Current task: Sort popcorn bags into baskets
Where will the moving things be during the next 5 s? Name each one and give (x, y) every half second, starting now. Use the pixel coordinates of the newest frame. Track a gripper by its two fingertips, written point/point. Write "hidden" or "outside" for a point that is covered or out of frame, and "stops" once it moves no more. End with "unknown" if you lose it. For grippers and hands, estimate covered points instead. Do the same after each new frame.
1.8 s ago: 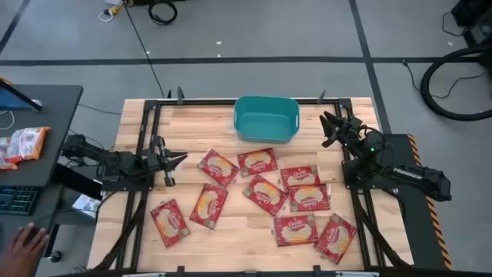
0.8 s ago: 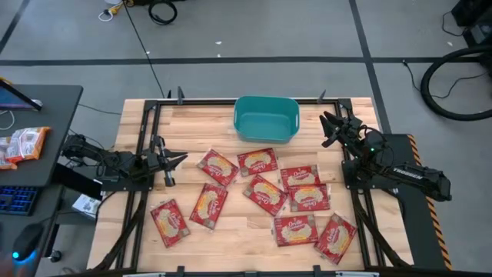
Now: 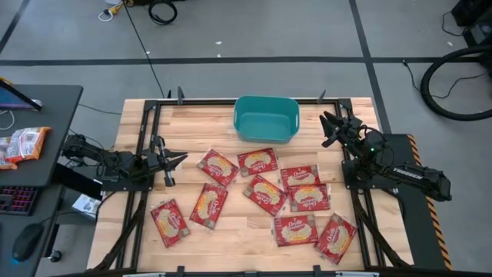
robot's left gripper: (188, 153)/(188, 155) (188, 153)/(188, 155) (184, 155)/(184, 157) (184, 153)/(184, 155) (190, 147)/(190, 149) (202, 149)/(202, 151) (210, 155)/(211, 158) (214, 160)/(218, 170) (213, 169)/(216, 178) (207, 167)/(208, 175) (208, 166)/(206, 173)
robot's right gripper: (320, 115)/(324, 112) (320, 116)/(324, 112) (326, 111)/(328, 108) (325, 113)/(326, 110) (310, 121)/(311, 117) (297, 128)/(298, 123) (288, 141)/(288, 135) (285, 148)/(285, 142) (282, 154)/(282, 147) (279, 162)/(278, 155) (278, 163)/(277, 156)

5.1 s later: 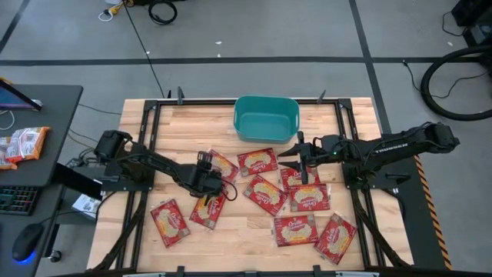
red popcorn bag: (218, 167) (218, 167) (224, 166) (251, 133) (267, 116) (268, 114) (263, 120) (260, 125) stops
robot's left gripper: (208, 166)/(206, 174) (209, 168)/(207, 174) (207, 171)/(207, 172) (243, 141)/(244, 142) (260, 122)/(260, 123) (257, 123)/(257, 124) (254, 125)/(255, 126) (255, 124)/(256, 128) (260, 150)/(260, 154) (232, 196)/(233, 200) (193, 234)/(195, 238)

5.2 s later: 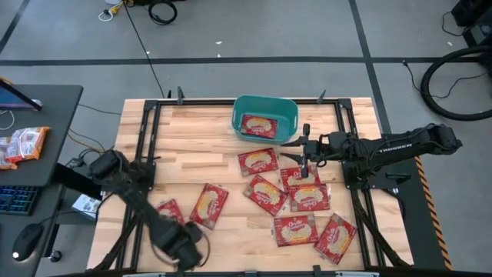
red popcorn bag: (170, 223) (170, 223) (172, 221) (175, 217) (177, 212) (180, 202) (202, 184) (238, 155) (254, 124) (261, 115) (261, 120)
red popcorn bag: (209, 205) (209, 205) (211, 204) (213, 203) (215, 200) (218, 195) stops
robot's left gripper: (178, 247)/(179, 252) (164, 238)/(163, 246) (164, 230)/(159, 241) (166, 224)/(161, 233) (172, 223)/(172, 224) (174, 209)/(174, 209) (196, 181)/(196, 181) (232, 153)/(232, 153) (251, 124)/(251, 124) (250, 114)/(250, 114) (251, 118)/(252, 119)

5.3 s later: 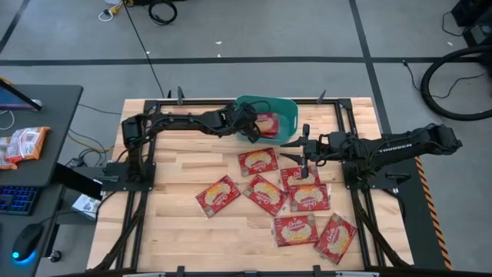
red popcorn bag: (218, 195) (218, 195) (218, 195) (218, 195) (218, 195) (218, 195) (218, 195) (216, 194) (215, 190) (229, 165) (247, 138)
robot's left gripper: (250, 117)/(254, 122) (258, 127)/(260, 136) (245, 161)/(246, 170) (241, 190)/(243, 199) (234, 200)/(237, 208) (228, 200)/(231, 208) (225, 199)/(227, 207) (219, 198)/(221, 205) (216, 198)/(216, 199) (228, 172)/(228, 172) (245, 143)/(245, 143)

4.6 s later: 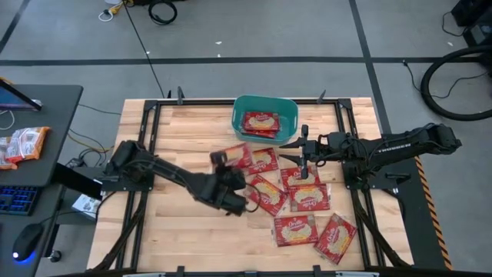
red popcorn bag: (232, 159) (251, 133) (260, 122) stops
red popcorn bag: (258, 162) (258, 162) (258, 162) (258, 162) (258, 162) (258, 162) (258, 162) (258, 162) (258, 155) (260, 143) (261, 130)
robot's left gripper: (232, 166)/(232, 166) (249, 138)/(249, 138) (260, 124)/(260, 124) (263, 126)/(263, 127) (264, 130)/(264, 136) (262, 161)/(263, 168) (264, 167)/(265, 175) (259, 164)/(260, 173) (256, 168)/(257, 169) (253, 161)/(253, 162) (260, 136)/(260, 137)

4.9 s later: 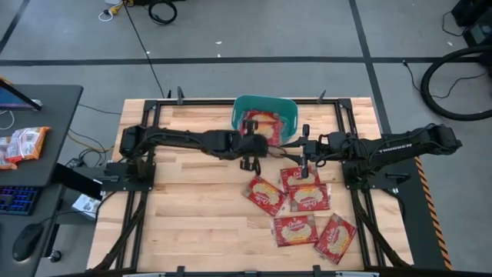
red popcorn bag: (261, 134) (262, 118) stops
red popcorn bag: (264, 195) (264, 195) (264, 195) (264, 195) (257, 192) (243, 182) (240, 179) (240, 179) (240, 178) (240, 177) (249, 157)
robot's left gripper: (259, 140)/(259, 141) (262, 125)/(262, 126) (263, 125)/(262, 134) (263, 172)/(262, 181) (260, 193)/(258, 202) (236, 181)/(237, 189) (244, 185)/(245, 194) (242, 183)/(243, 194) (240, 184)/(240, 188) (239, 184)/(239, 185) (246, 164)/(246, 164)

